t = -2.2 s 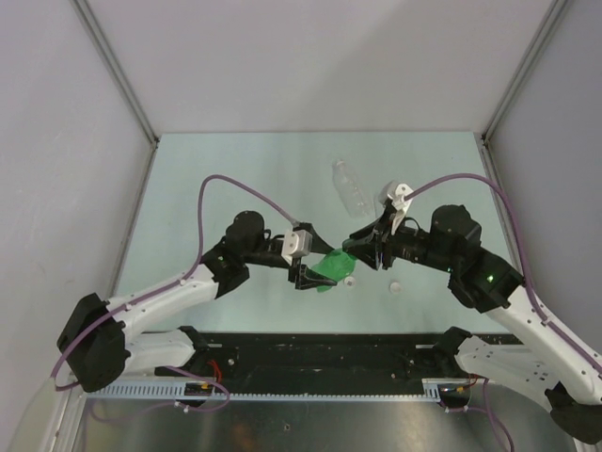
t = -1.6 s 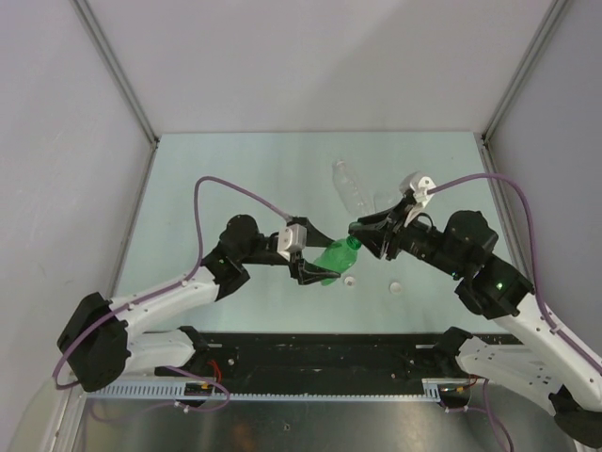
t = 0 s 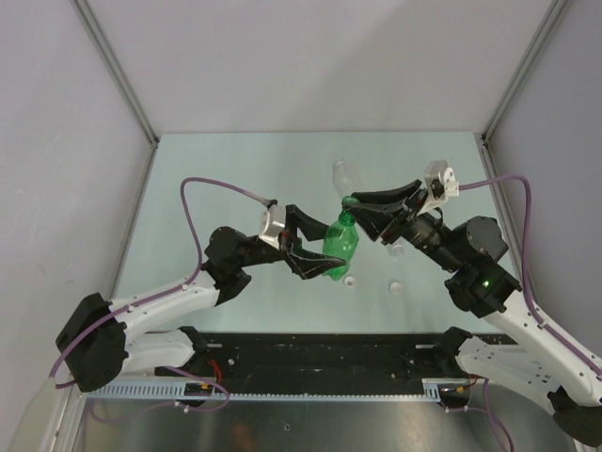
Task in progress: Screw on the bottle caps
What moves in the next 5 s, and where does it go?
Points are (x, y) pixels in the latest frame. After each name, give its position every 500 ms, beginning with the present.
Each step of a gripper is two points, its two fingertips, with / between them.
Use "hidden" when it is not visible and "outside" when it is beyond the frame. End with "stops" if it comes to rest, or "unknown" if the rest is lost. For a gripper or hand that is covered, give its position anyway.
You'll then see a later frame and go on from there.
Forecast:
green plastic bottle: (340, 245) (340, 247) (340, 249) (339, 245) (342, 238) (344, 234) (345, 234) (342, 223) (334, 220) (326, 233) (322, 246)
green bottle cap: (349, 203) (350, 209) (351, 216) (350, 212) (352, 206) (353, 204) (355, 205) hidden (411, 286) hidden hidden
robot's left gripper: (344, 234)/(345, 258) (343, 234)/(345, 258) (343, 237)/(344, 261) (342, 231)/(345, 255) (344, 224)/(349, 247) (344, 224)/(350, 246) (346, 223)/(351, 245) (346, 208)/(352, 232) (331, 212)/(341, 233) (321, 229)/(331, 248) (318, 240)/(327, 260)
robot's right gripper: (344, 203)/(351, 195) (345, 212)/(351, 204) (345, 217)/(351, 208) (345, 213)/(351, 205) (347, 205)/(355, 199) (346, 207)/(354, 202) (348, 207)/(358, 201) (337, 228)/(358, 209) (347, 230)/(371, 213) (395, 214)/(421, 222) (412, 275)/(425, 283)

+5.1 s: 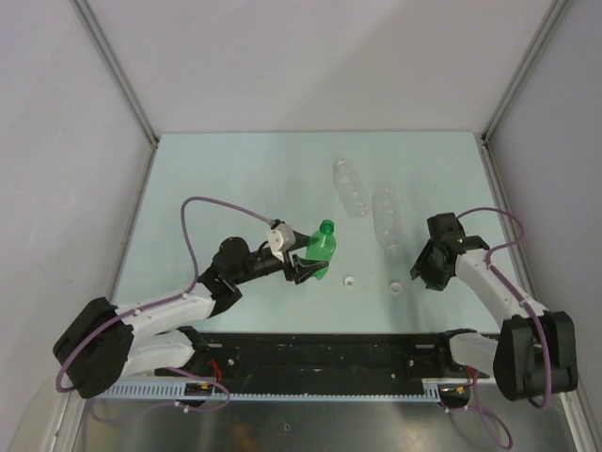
green plastic bottle: (321, 250) (321, 253) (320, 255) (319, 256) (319, 256) (319, 254) (321, 253) (325, 262) (325, 273) (322, 272) (319, 271)
green bottle cap: hidden hidden hidden hidden hidden hidden (426, 256) (424, 242) (394, 235) stops
robot's left gripper: (318, 241)/(327, 260) (319, 245)/(327, 265) (320, 246)/(327, 267) (319, 247)/(326, 268) (317, 248)/(324, 269) (317, 248)/(324, 269) (318, 243)/(327, 263) (321, 254)/(330, 272) (323, 267)/(330, 283) (314, 264)/(329, 275) (310, 262)/(331, 276)
robot's right gripper: (415, 278)/(427, 286) (424, 272)/(435, 278) (430, 265)/(440, 271) (428, 259)/(435, 263) (426, 253)/(438, 260) (429, 250)/(437, 256) (431, 258)/(433, 259) (429, 244)/(429, 244) (399, 236)/(400, 236) stops

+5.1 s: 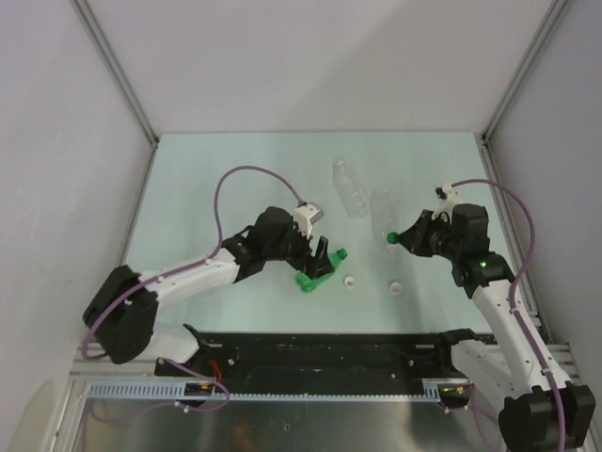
green bottle cap: (392, 238) (355, 243) (355, 241) (356, 243) (348, 256) (342, 262) (337, 265) (337, 263) hidden hidden (368, 237)
robot's left gripper: (312, 252)/(333, 268) (345, 228)/(358, 240) (351, 240)/(355, 243) (354, 242)/(354, 242) (342, 251)/(342, 251) (339, 256)/(339, 256) (339, 261)/(339, 261) (341, 255)/(341, 255) (341, 251)/(341, 251) (341, 250)/(341, 250) (329, 213)/(338, 255)
robot's right gripper: (397, 238)/(397, 238) (362, 237)/(362, 237) (360, 238)/(360, 238) (355, 244)/(364, 240) (372, 230)/(393, 229) (345, 263)/(353, 260) (336, 266)/(345, 260) (334, 264)/(341, 259) (334, 258)/(338, 254) (336, 256)/(338, 254) (361, 236)/(366, 235)

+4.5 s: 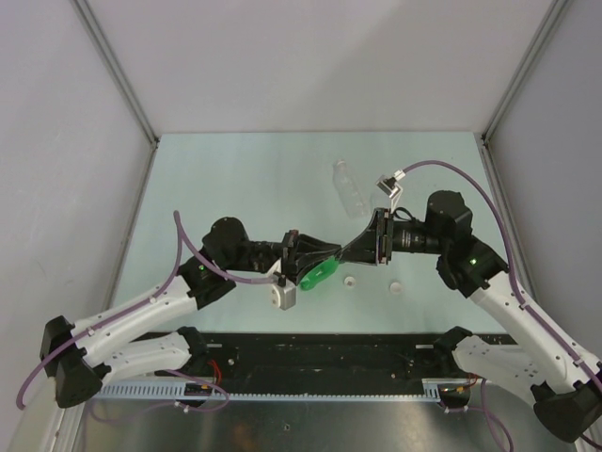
green plastic bottle: (319, 270) (319, 270) (319, 270) (319, 270) (317, 262) (313, 263) (309, 273) (305, 281) (304, 280) (305, 277) (307, 274)
green bottle cap: hidden (368, 237) hidden hidden hidden hidden hidden (337, 273) (335, 271) (336, 267) (336, 263)
robot's left gripper: (341, 251)/(341, 251) (332, 217)/(338, 259) (322, 211)/(345, 231) (312, 248)/(333, 267) (310, 263)/(320, 273) (318, 234)/(326, 253) (305, 276)/(308, 297) (310, 273)/(313, 295) (310, 272)/(313, 294) (310, 268)/(315, 290) (312, 267)/(316, 290)
robot's right gripper: (336, 256)/(338, 254) (356, 239)/(360, 238) (389, 234)/(397, 234) (396, 236)/(404, 236) (394, 238)/(402, 237) (370, 240)/(376, 237) (341, 268)/(345, 259) (334, 276)/(338, 267) (333, 273)/(337, 264) (334, 269)/(339, 260) (332, 267)/(336, 257)

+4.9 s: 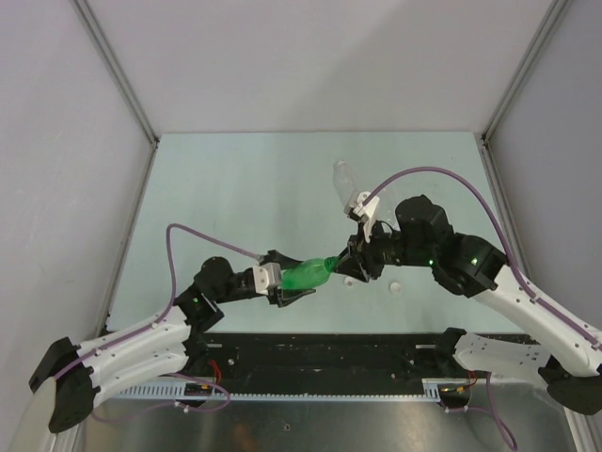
green plastic bottle: (307, 274) (307, 274) (308, 273) (309, 279) (310, 278) (313, 262) (319, 247) (322, 240) (327, 232) (328, 245) (332, 252)
green bottle cap: (337, 264) (333, 261) (325, 256) (324, 263) (324, 263) (325, 252) hidden hidden hidden hidden hidden
robot's left gripper: (311, 267)/(316, 289) (312, 269)/(316, 291) (315, 264)/(320, 284) (316, 273)/(320, 293) (317, 274)/(320, 294) (318, 251)/(325, 271) (319, 240)/(328, 259) (324, 231)/(334, 248) (331, 224)/(341, 242) (333, 241)/(340, 259) (338, 249)/(344, 267)
robot's right gripper: (334, 267)/(339, 257) (330, 268)/(334, 258) (321, 258)/(326, 247) (322, 271)/(324, 259) (321, 272)/(323, 260) (321, 247)/(329, 239) (324, 237)/(334, 234) (331, 250)/(341, 246) (337, 250)/(347, 245) (339, 239)/(348, 234) (335, 239)/(344, 233)

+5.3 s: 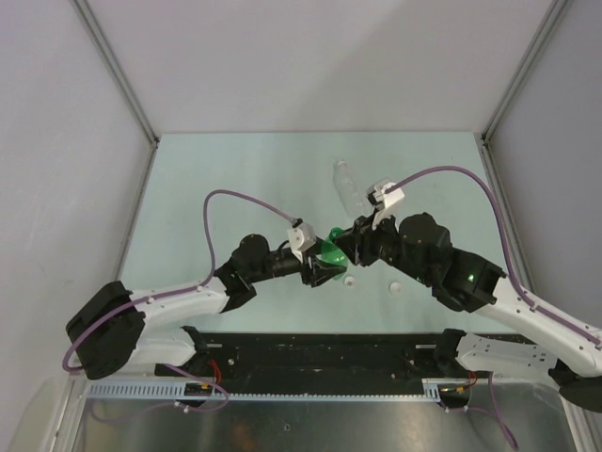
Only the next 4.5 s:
green plastic bottle: (334, 254) (341, 270) (335, 275) (334, 281) (334, 283) (334, 283) (334, 282) (335, 279) stops
green bottle cap: hidden (335, 223) (349, 254) (348, 267) (344, 269) (344, 268) (344, 267) (343, 264) stops
robot's left gripper: (340, 251)/(347, 269) (347, 266)/(351, 285) (337, 271)/(342, 290) (335, 280)/(338, 299) (337, 282)/(339, 301) (338, 280)/(340, 299) (338, 279)/(340, 299) (340, 276)/(342, 296) (341, 275)/(343, 295) (343, 271)/(345, 292)
robot's right gripper: (335, 237)/(344, 231) (329, 224)/(338, 219) (348, 258)/(355, 250) (344, 271)/(349, 261) (340, 273)/(345, 264) (340, 272)/(345, 262) (338, 271)/(343, 261) (339, 269)/(344, 259) (337, 270)/(343, 257) (335, 273)/(342, 256)

